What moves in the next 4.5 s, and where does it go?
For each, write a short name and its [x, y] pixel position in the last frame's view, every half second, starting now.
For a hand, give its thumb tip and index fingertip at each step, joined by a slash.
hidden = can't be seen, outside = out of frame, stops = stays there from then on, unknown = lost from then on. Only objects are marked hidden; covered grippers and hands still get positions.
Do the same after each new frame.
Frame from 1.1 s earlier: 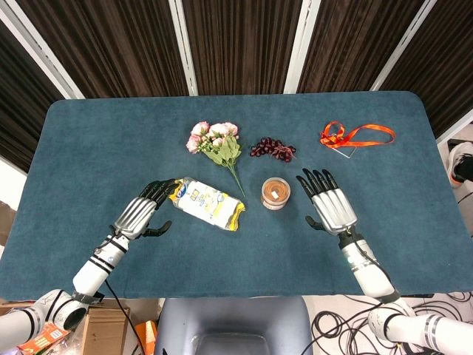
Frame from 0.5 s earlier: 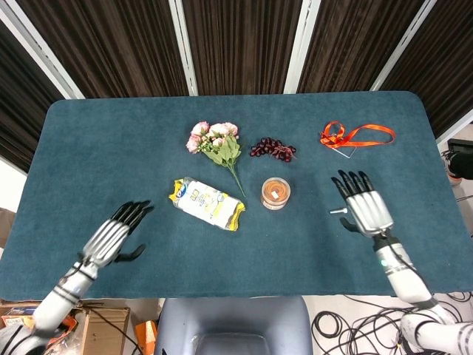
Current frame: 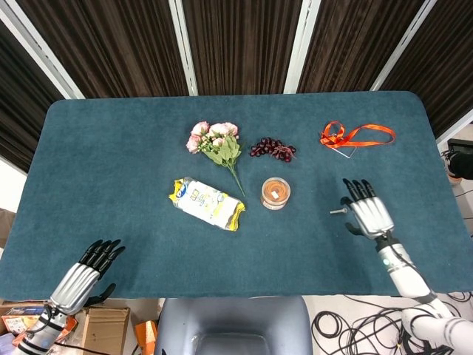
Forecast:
right robot hand: [346, 223]/[341, 202] [332, 217]/[328, 205] [333, 215]/[331, 207] [333, 214]/[332, 208] [332, 214]/[332, 208] [332, 212]/[332, 207] [332, 211]/[333, 205] [332, 212]/[333, 206] [334, 212]/[335, 199] [336, 212]/[335, 188]

